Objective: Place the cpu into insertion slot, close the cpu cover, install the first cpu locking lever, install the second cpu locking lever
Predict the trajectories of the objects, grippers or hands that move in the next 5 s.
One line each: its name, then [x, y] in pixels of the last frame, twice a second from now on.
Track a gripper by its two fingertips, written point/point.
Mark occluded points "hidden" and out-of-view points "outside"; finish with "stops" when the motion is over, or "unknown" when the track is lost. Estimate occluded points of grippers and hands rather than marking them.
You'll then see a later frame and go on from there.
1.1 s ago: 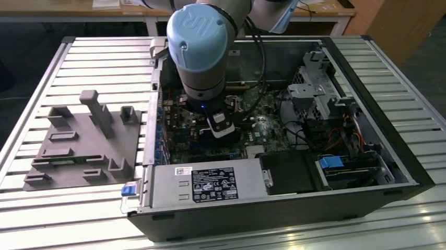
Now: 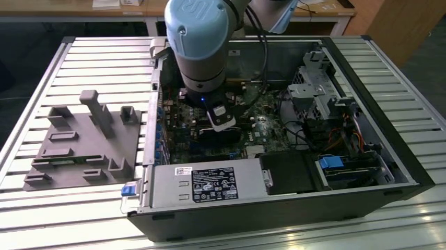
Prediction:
gripper: [210, 112]/[210, 112] [210, 111]/[210, 111] [211, 112]/[211, 112] [216, 112]/[216, 112] [222, 112]/[222, 112] [226, 111]/[226, 111] [228, 109]/[227, 109] [228, 107]/[228, 107] [229, 106]/[229, 106] stops

